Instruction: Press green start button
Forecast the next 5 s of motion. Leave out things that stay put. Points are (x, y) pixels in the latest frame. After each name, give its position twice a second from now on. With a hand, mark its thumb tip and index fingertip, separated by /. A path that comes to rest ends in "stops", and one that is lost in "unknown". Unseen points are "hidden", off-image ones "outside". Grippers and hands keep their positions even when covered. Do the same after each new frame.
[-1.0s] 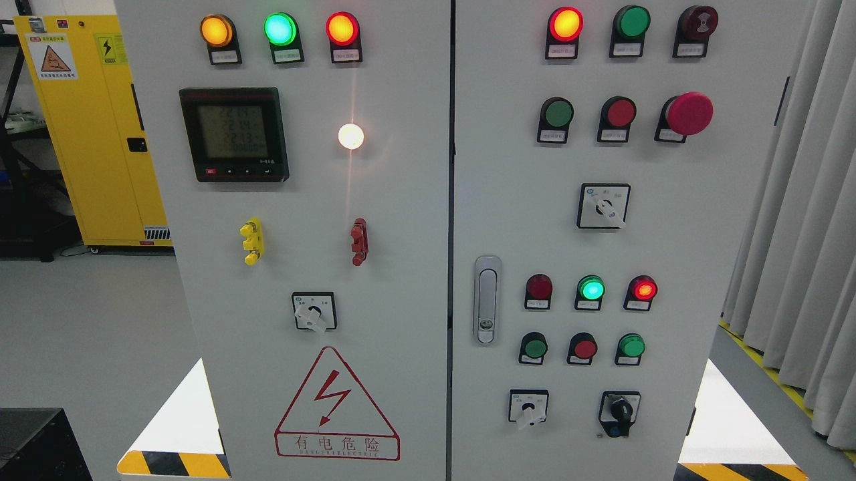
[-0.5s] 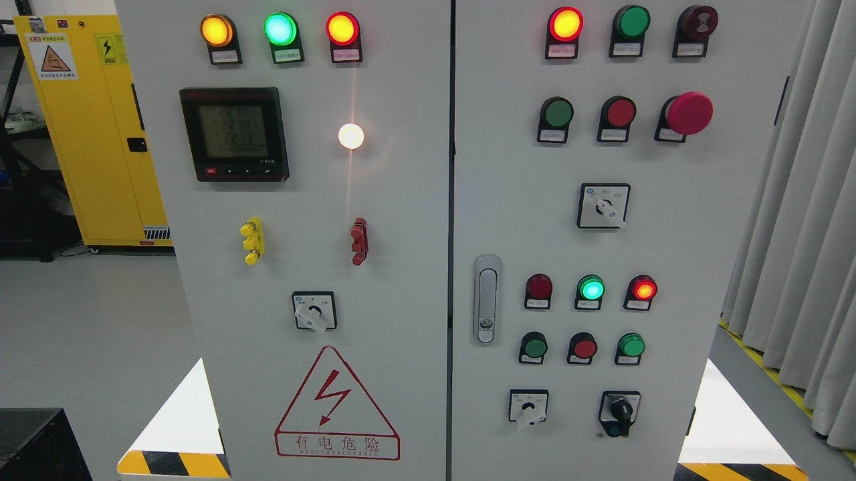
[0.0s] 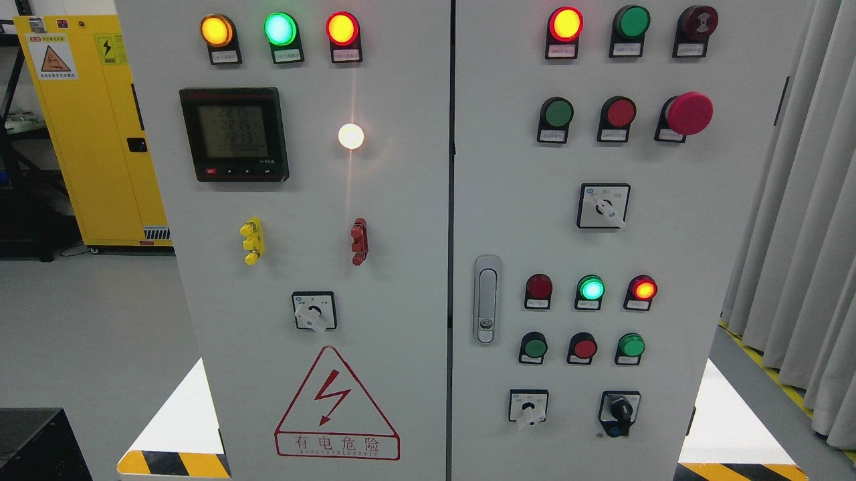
robot hand: outside outside (499, 480)/(506, 424) (516, 457)/(524, 383) (523, 430)/(525, 363) (527, 420)/(525, 355) (532, 416)/(528, 352) (536, 411)/(530, 350) (537, 407)/(534, 349) stops

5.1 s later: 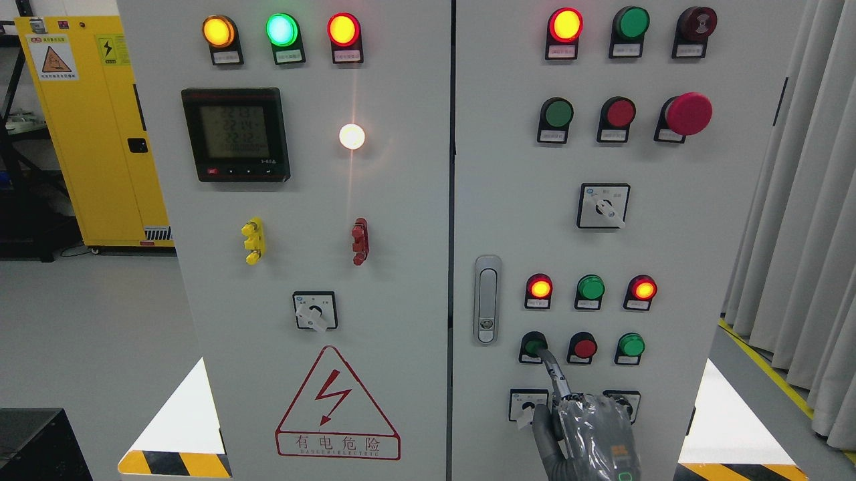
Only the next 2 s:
robot hand: (540, 405)/(538, 349) (544, 404)/(535, 345) (538, 412)/(538, 350) (538, 446)/(548, 382) (551, 454)/(559, 391)

